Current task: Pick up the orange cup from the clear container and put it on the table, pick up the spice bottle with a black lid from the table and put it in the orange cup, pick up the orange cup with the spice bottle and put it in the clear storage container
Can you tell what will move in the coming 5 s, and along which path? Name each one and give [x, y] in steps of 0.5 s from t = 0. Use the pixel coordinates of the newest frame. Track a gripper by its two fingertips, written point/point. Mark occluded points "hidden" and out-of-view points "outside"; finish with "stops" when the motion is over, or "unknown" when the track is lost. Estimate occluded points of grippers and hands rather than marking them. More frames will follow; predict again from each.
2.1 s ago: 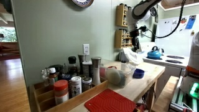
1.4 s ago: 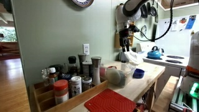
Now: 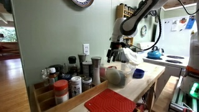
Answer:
orange cup: [103, 71] [103, 71] [103, 71] [103, 71] [103, 71] [105, 64] [107, 56] [108, 49] [111, 52] [115, 59] [116, 65]
gripper: [113, 61]/[109, 63] [111, 64]/[106, 65] [109, 65]/[103, 67] [108, 67]/[102, 69] [106, 70]/[103, 71] [103, 68]/[103, 68] [106, 56]/[106, 56] [110, 49]/[110, 49] [113, 51]/[113, 51] [118, 59]/[117, 59] [119, 62]/[118, 62]

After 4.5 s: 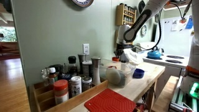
orange cup: [115, 60] [116, 65] stops
spice bottle with black lid: [123, 65] [123, 65] [123, 65] [123, 65] [123, 65] [123, 65] [123, 65] [122, 62] [118, 56] [115, 56] [117, 58]
gripper: [118, 59]/[118, 59] [119, 61]/[118, 62] [121, 56]/[117, 56] [127, 56]/[122, 57] [128, 61]/[122, 61] [126, 63]/[120, 63] [126, 65]/[122, 65] [124, 63]/[121, 64] [119, 53]/[116, 53] [117, 55]/[115, 55] [118, 56]/[115, 57]

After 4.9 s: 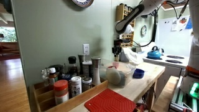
spice bottle with black lid: [117, 58] [116, 60] [116, 62] stops
gripper: [118, 56]/[116, 57] [118, 58]/[115, 59] [119, 59]/[115, 60] [119, 53]/[112, 53] [120, 52]/[113, 52] [124, 57]/[116, 57] [123, 60]/[116, 59] [122, 58]/[114, 57] [122, 59]/[115, 58] [123, 64]/[116, 62] [123, 66]/[115, 64]

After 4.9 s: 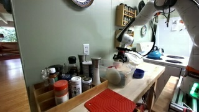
orange cup: [116, 65] [117, 65] [117, 65] [115, 65] [115, 65] [115, 65] [115, 65] [115, 65] [114, 63] [112, 57] [110, 56]
spice bottle with black lid: [116, 62] [117, 62] [117, 62] [115, 62] [115, 62] [115, 62] [115, 62] [115, 62] [114, 61] [112, 55] [110, 53]
gripper: [123, 65]/[115, 64] [121, 67]/[114, 65] [121, 66]/[114, 63] [120, 63]/[113, 60] [120, 65]/[113, 62] [119, 65]/[112, 62] [118, 65]/[111, 62] [118, 67]/[112, 64] [117, 66]/[111, 64] [115, 60]/[109, 58] [113, 55]/[107, 53]

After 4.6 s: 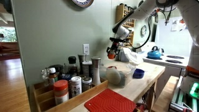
orange cup: [111, 56] [109, 56] [107, 56] [105, 57] [105, 60] [104, 63] [104, 65] [103, 65] [103, 66] [103, 67] [103, 70]
spice bottle with black lid: [112, 54] [110, 53] [107, 53] [106, 53] [105, 57] [105, 60] [104, 61] [104, 62] [103, 62] [103, 64] [103, 66]
gripper: [115, 58]/[108, 57] [113, 55]/[107, 53] [111, 55]/[105, 54] [109, 58]/[102, 57] [109, 63]/[101, 62] [108, 65]/[100, 63] [106, 67]/[99, 66] [106, 68]/[98, 66] [106, 66]/[98, 65] [106, 68]/[98, 67] [105, 70]/[98, 69]

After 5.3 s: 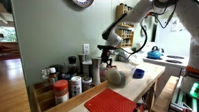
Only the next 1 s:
gripper: [106, 70]/[97, 68] [105, 67]/[96, 65] [110, 57]/[100, 55]

